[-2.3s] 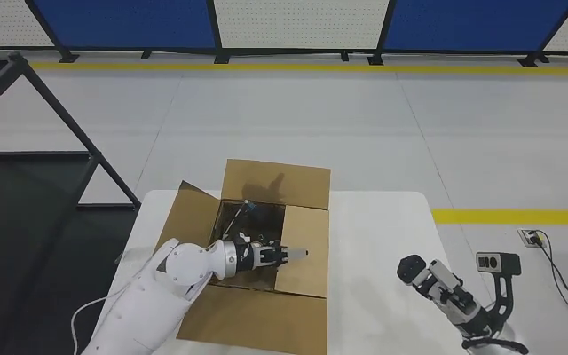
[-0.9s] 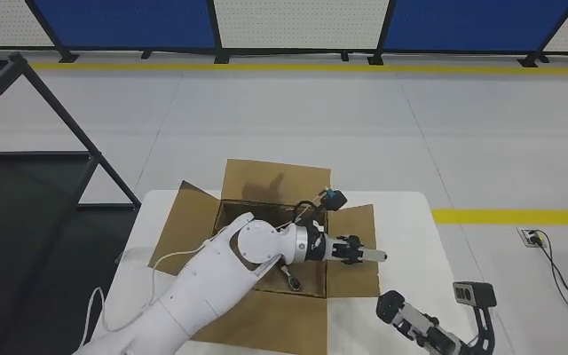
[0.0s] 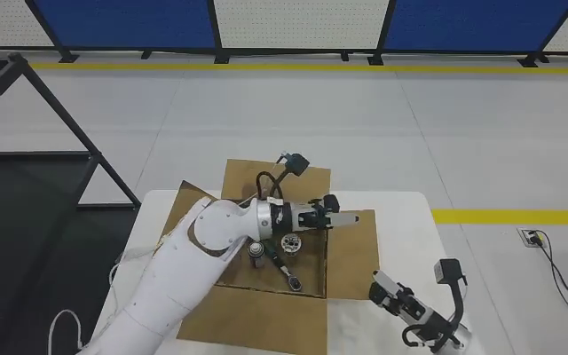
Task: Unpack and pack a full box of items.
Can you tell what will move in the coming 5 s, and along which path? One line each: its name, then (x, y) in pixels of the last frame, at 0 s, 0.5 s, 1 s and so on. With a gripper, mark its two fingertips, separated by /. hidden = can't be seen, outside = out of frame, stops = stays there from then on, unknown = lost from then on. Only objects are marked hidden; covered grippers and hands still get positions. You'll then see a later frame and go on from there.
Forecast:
robot's left gripper: (335, 206)/(357, 219) (261, 199)/(282, 221) (259, 199)/(281, 221) (183, 184)/(194, 187) (150, 189)/(153, 187) (150, 189)/(153, 187) (150, 189)/(153, 187) (142, 186)/(141, 181) (97, 207)/(79, 198) (98, 209)/(80, 200) (102, 226)/(75, 217)
robot's right gripper: (375, 273)/(375, 286) (368, 255)/(372, 275) (365, 256)/(370, 276) (352, 262)/(363, 284) (348, 263)/(359, 282) (306, 256)/(326, 260) (282, 254)/(308, 255) (253, 266)/(295, 253) (232, 257)/(278, 237) (232, 263)/(278, 240) (233, 264)/(274, 235)

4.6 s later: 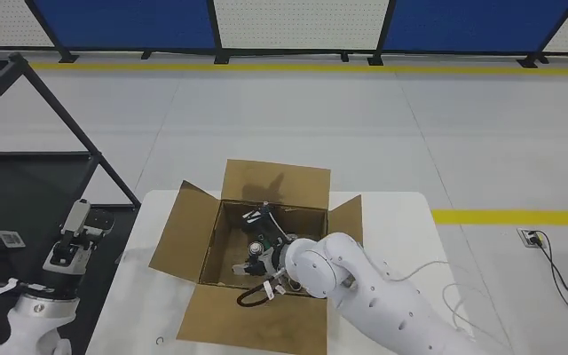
purple spray can: (257, 254) (257, 254) (257, 254) (255, 251) (252, 244) (257, 240) (268, 232) (328, 220) (368, 217) (396, 226) (415, 242)
robot's left gripper: (100, 212)/(81, 202) (101, 227)/(74, 219) stops
robot's right gripper: (232, 270)/(277, 242) (235, 262)/(276, 234) (238, 260)/(272, 238) (247, 250)/(259, 243) (245, 241)/(258, 233) (250, 240)/(265, 232) (246, 233)/(262, 224) (324, 224)/(343, 219) (364, 213)/(383, 214) (399, 215)/(416, 220) (419, 241)/(434, 249)

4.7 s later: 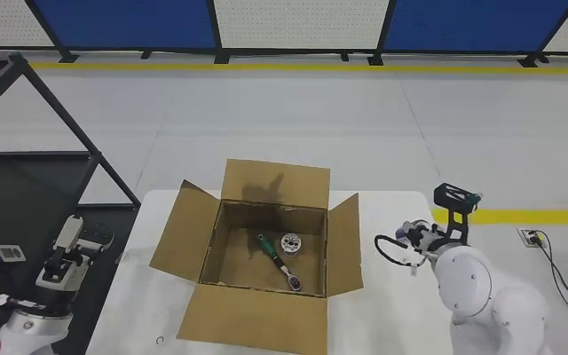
purple spray can: (411, 233) (418, 248) (421, 257) (421, 259) (421, 260) hidden hidden hidden hidden (421, 260) (421, 260)
robot's left gripper: (101, 227)/(74, 219) (101, 227)/(74, 219) (101, 227)/(74, 219) (101, 227)/(74, 219) (101, 227)/(74, 219) (101, 227)/(74, 219) (101, 227)/(74, 219) (108, 226)/(84, 217) stops
robot's right gripper: (409, 225)/(425, 231) (423, 247)/(437, 255) (418, 249)/(432, 256) (412, 250)/(436, 262) (410, 232)/(461, 260) (394, 198)/(460, 214) (322, 208)/(390, 202) (291, 224)/(352, 204) (257, 246)/(306, 223) (259, 251)/(306, 233) (264, 253)/(309, 235)

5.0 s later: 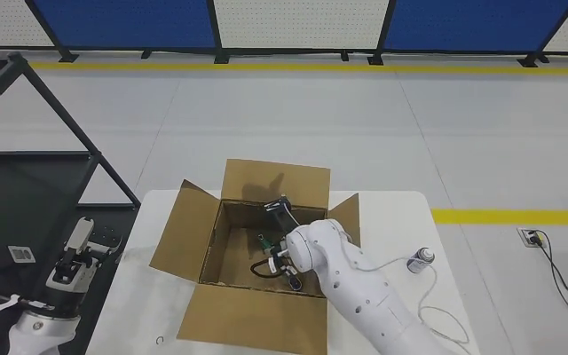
round silver metal part: (291, 244) hidden hidden hidden (283, 239) (283, 239) (293, 229) (363, 226) (385, 243) (390, 264) (388, 266)
robot's right gripper: (264, 253)/(309, 235) (266, 251)/(309, 234) (278, 247)/(300, 239) (276, 241)/(296, 234) (272, 243)/(293, 231) (273, 245)/(295, 232) (278, 236)/(302, 221) (360, 226)/(388, 219) (392, 262)/(419, 261) (381, 262)/(405, 263) (379, 264)/(402, 266)

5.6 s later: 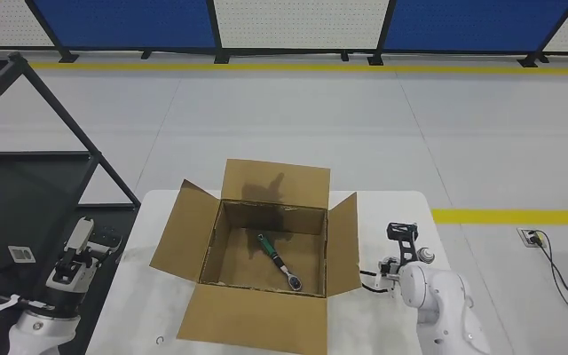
robot's left gripper: (109, 230)/(85, 221) (109, 230)/(85, 221) (109, 230)/(85, 221) (109, 230)/(85, 221) (109, 230)/(85, 221) (109, 230)/(85, 221) (99, 230)/(71, 221) (63, 246)/(23, 240) (63, 246)/(23, 240) (63, 246)/(22, 240) (63, 246)/(19, 245)
robot's right gripper: (382, 264)/(405, 268) (380, 263)/(405, 267) (378, 257)/(423, 266) (390, 238)/(446, 251) (357, 231)/(420, 222) (345, 229)/(409, 215) (313, 231)/(380, 198) (232, 244)/(280, 186) (230, 242)/(277, 186) (241, 230)/(289, 187) (250, 239)/(294, 207)

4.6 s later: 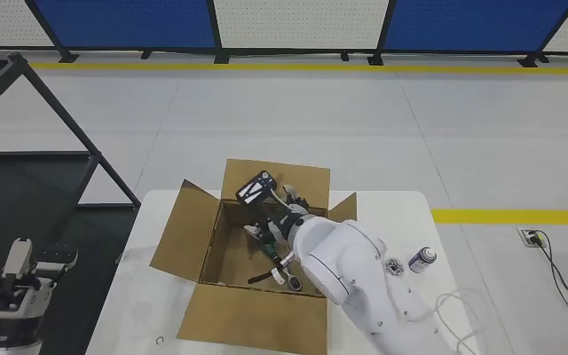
green-handled ratchet wrench: (280, 263) (280, 263) (280, 263) (280, 263) (280, 263) (280, 263) (280, 263) (280, 263) (280, 263) (276, 254) (264, 246)
robot's right gripper: (245, 230)/(292, 189) (250, 239)/(294, 207) (249, 258)/(291, 227) (250, 261)/(294, 237) (256, 268)/(297, 245) (264, 267)/(290, 251) (268, 265)/(287, 253) (271, 267)/(289, 255) (279, 264)/(282, 262) (275, 256)/(277, 254) (257, 245)/(260, 243)

